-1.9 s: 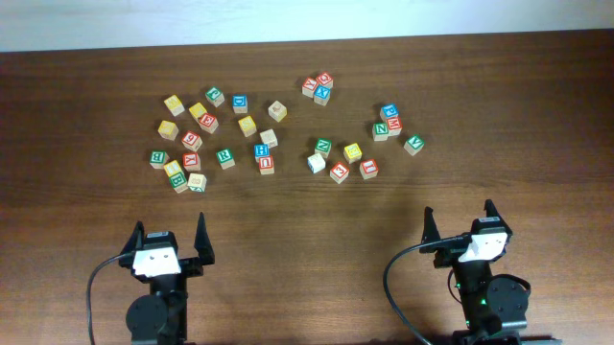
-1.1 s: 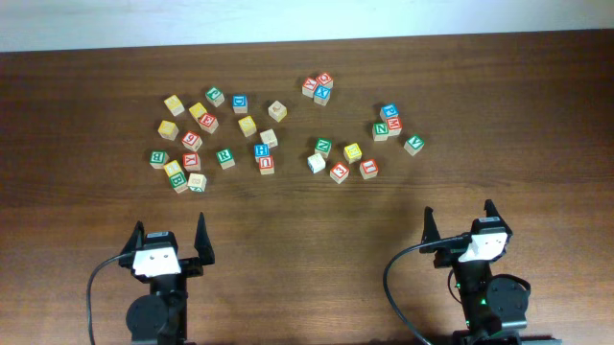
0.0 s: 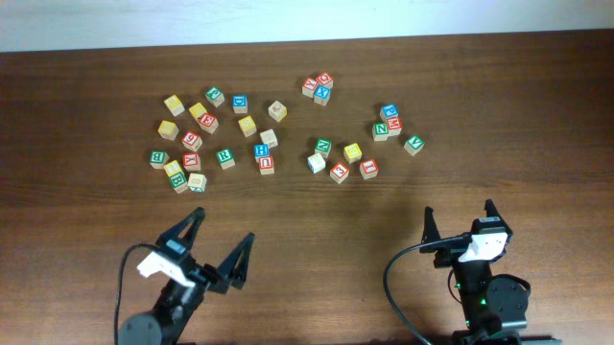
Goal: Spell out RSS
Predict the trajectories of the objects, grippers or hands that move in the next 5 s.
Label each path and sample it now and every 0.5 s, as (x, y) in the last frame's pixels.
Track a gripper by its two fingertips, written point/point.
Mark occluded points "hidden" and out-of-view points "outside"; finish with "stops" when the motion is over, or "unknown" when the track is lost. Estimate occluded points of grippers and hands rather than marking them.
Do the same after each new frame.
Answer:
robot's left gripper: (202, 209)/(246, 231) (122, 215)/(178, 260) (193, 139)/(239, 153) (191, 159)/(237, 146) (205, 159)/(248, 148) (210, 169)/(249, 160) (217, 160)/(243, 154) (216, 160)/(237, 154) stops

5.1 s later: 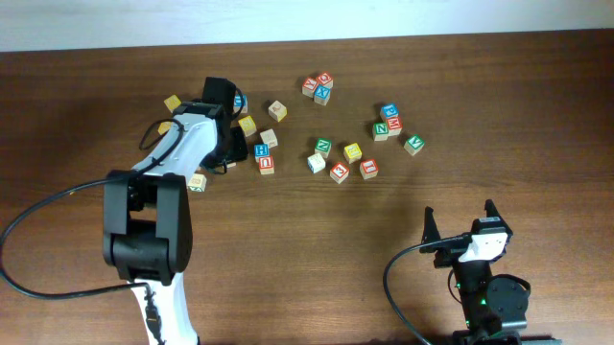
green R letter block: (227, 158) (227, 152) (226, 146) (228, 140) (256, 165) (295, 219) hidden hidden hidden hidden (286, 218)
robot's left gripper: (220, 161)/(238, 157) (223, 163)/(235, 160) (223, 165)/(234, 162) (222, 144)/(234, 141) (257, 168)/(267, 166) (289, 222)/(298, 221) (278, 224)/(289, 222) (277, 221)/(288, 220) (278, 220)/(288, 220) (278, 222)/(292, 221) (262, 222)/(306, 221)

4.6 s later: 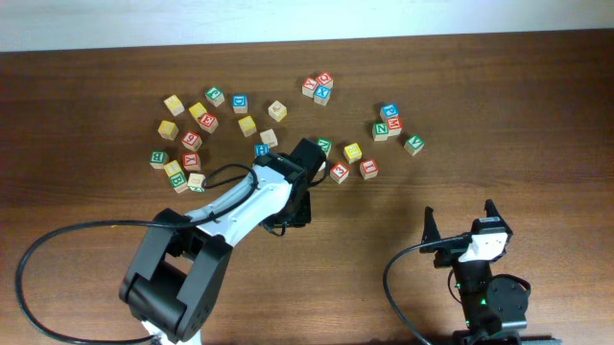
robot's left gripper: (277, 222)/(293, 221) (262, 215)/(306, 213) (191, 147)/(239, 128) (104, 196)/(145, 161) stops
robot's right gripper: (429, 208)/(480, 203) (429, 208)/(480, 203) (429, 208)/(480, 203) (429, 208)/(480, 203) (387, 234)/(421, 211) (418, 256)/(445, 205) (376, 159)/(407, 121) (267, 176)/(301, 151) (282, 183)/(319, 160) (298, 176)/(340, 159) (319, 160)/(366, 161)

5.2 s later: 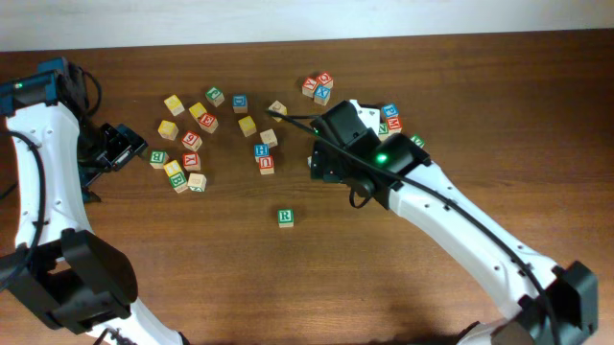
robot's right gripper: (321, 157)/(367, 163) (328, 156)/(371, 167) (283, 170)/(324, 163) (295, 161)/(337, 156) (318, 145)/(359, 150) (307, 155)/(349, 155) (297, 172)/(339, 172) (292, 149)/(333, 155) (338, 123)/(379, 134) (363, 114)/(402, 130) (419, 125)/(455, 149)

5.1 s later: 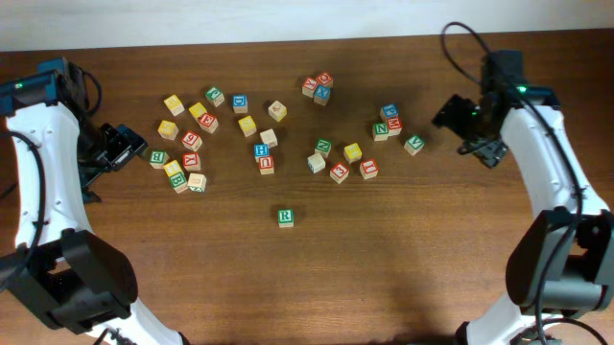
yellow S letter block: (248, 126) (248, 126) (248, 126) (248, 126) (248, 126) hidden hidden hidden hidden hidden (320, 218)
robot's left gripper: (103, 199)/(142, 163) (132, 179)/(164, 140) (233, 123)/(274, 99) (222, 134)/(259, 113) (229, 145)/(257, 125) (231, 136)/(247, 124) (232, 133)/(244, 124) (234, 132)/(242, 126) (229, 128)/(237, 123) (272, 145)/(282, 141) (315, 213)/(326, 213)
robot's right gripper: (443, 125)/(477, 153) (460, 126)/(493, 156) stops

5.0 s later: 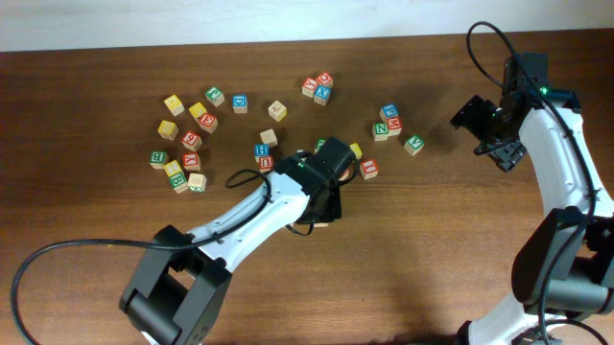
robot's left gripper: (315, 213)/(326, 213) (309, 215)/(322, 214) (307, 213)/(318, 213) (304, 213)/(321, 213) (300, 185)/(327, 184) (173, 137)/(215, 112) (93, 170)/(125, 134) (131, 124)/(171, 101) (150, 140)/(175, 120) (161, 138)/(179, 121) (164, 136)/(174, 126)

